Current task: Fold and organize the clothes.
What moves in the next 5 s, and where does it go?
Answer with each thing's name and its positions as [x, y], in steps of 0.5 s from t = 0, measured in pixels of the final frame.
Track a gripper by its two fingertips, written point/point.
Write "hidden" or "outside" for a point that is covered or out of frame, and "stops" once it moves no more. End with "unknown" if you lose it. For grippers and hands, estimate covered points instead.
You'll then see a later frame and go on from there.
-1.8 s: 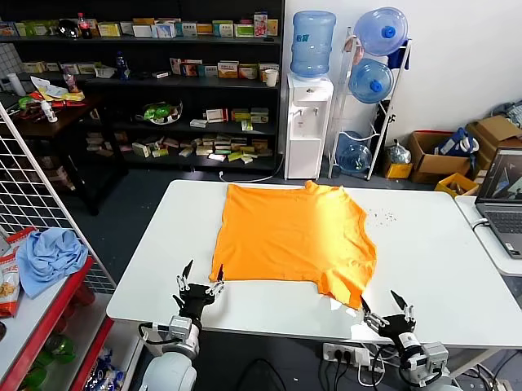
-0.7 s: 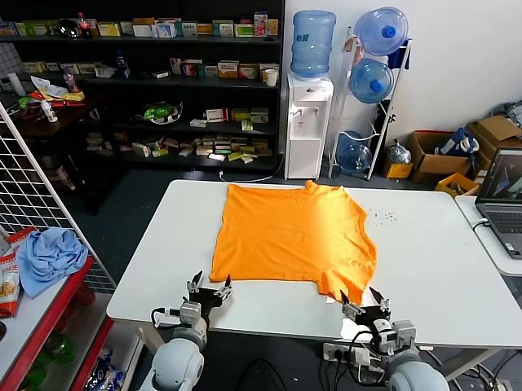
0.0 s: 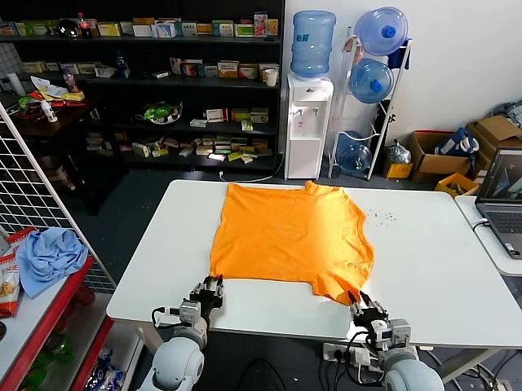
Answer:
orange T-shirt: [294, 237] [292, 239] [293, 249] [296, 255] [296, 249] [295, 243] [295, 243] [295, 243] [295, 243] [297, 249] [300, 260]
left gripper: [210, 275]/[221, 275] [208, 276]/[215, 275] [204, 286]/[208, 285] [203, 289]/[208, 288] [207, 275]/[211, 275] [210, 258]/[215, 259] [210, 252]/[220, 254] [207, 257]/[222, 261] [205, 263]/[224, 267] [210, 275]/[216, 275] [209, 290]/[213, 289]
right gripper: [348, 291]/[360, 291] [352, 292]/[358, 293] [364, 304]/[368, 305] [376, 305]/[380, 305] [375, 278]/[379, 278] [367, 251]/[372, 250] [361, 249]/[370, 247] [363, 263]/[374, 260] [365, 277]/[378, 274] [373, 283]/[378, 283] [380, 295]/[384, 296]

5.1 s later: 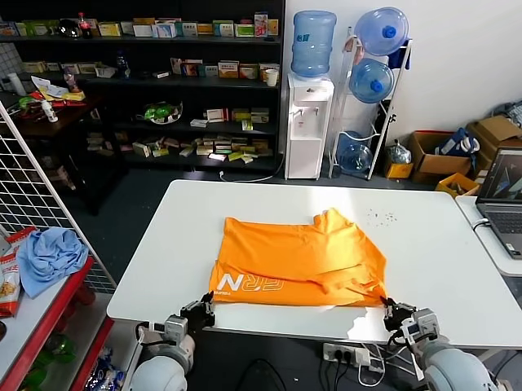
orange T-shirt: [300, 263] [301, 266] [301, 270] [302, 271] [302, 271] [302, 271] [301, 272] [300, 272] [298, 273] [298, 283] [299, 289]
left gripper: [209, 293]/[213, 292] [208, 279]/[222, 281] [207, 265]/[231, 271] [213, 242]/[240, 247] [218, 222]/[242, 226] [222, 222]/[239, 222] [224, 226]/[235, 226] [225, 229]/[230, 231] [220, 234]/[224, 235] [220, 252]/[224, 252] [219, 267]/[229, 267]
right gripper: [381, 297]/[385, 298] [376, 283]/[391, 281] [371, 269]/[397, 264] [369, 242]/[397, 238] [357, 226]/[382, 224] [344, 228]/[367, 226] [345, 229]/[359, 228] [349, 227]/[354, 228] [354, 227]/[358, 228] [366, 251]/[370, 253] [369, 274]/[379, 272]

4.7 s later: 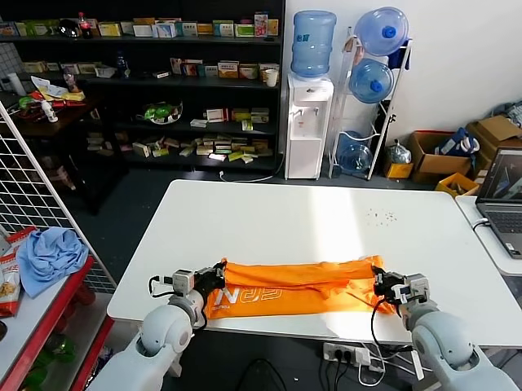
orange T-shirt: [299, 288] [299, 289] [299, 290] [300, 291] [286, 288] [246, 278] [237, 272] [253, 274] [260, 276] stops
left gripper: [222, 262]/[226, 262] [217, 270]/[230, 270] [213, 277]/[235, 278] [215, 284]/[234, 283] [207, 280]/[216, 278] [169, 264]/[176, 262] [178, 256]/[185, 254] [228, 258]/[236, 256] [266, 257]/[277, 256] [258, 254]/[277, 254] [221, 260]/[245, 260]
right gripper: [372, 266]/[376, 267] [367, 280]/[381, 276] [362, 293]/[387, 284] [359, 299]/[389, 288] [357, 295]/[387, 285] [356, 285]/[387, 276] [358, 278]/[390, 270] [361, 275]/[392, 268] [360, 275]/[391, 268] [358, 276]/[389, 270] [358, 281]/[388, 274]

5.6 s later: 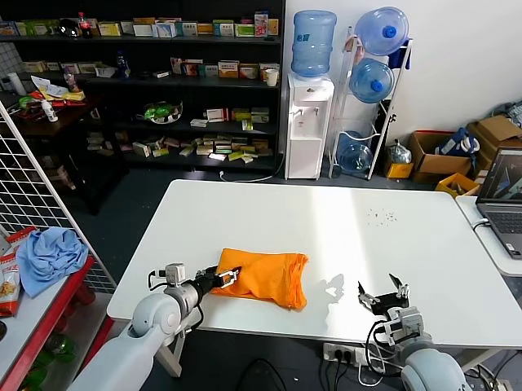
orange T-shirt: [261, 277] [264, 279] [252, 277] [188, 257] [124, 238] [117, 236] [148, 247] [190, 255] [246, 256] [274, 260] [278, 261]
left gripper: [219, 266]/[241, 266] [227, 270]/[243, 269] [219, 267]/[226, 266] [159, 247]/[167, 246] [100, 226]/[108, 226] [108, 228]/[115, 228] [159, 244]/[168, 244] [214, 255]/[222, 256] [270, 256]/[278, 256] [294, 242]/[310, 241] [254, 242]/[276, 244]
right gripper: [358, 281]/[389, 274] [356, 279]/[387, 271] [353, 279]/[384, 271] [348, 275]/[378, 268] [342, 272]/[371, 264] [343, 272]/[372, 265] [347, 276]/[376, 268] [353, 279]/[383, 272] [363, 279]/[394, 273] [363, 277]/[394, 271] [360, 270]/[392, 264]

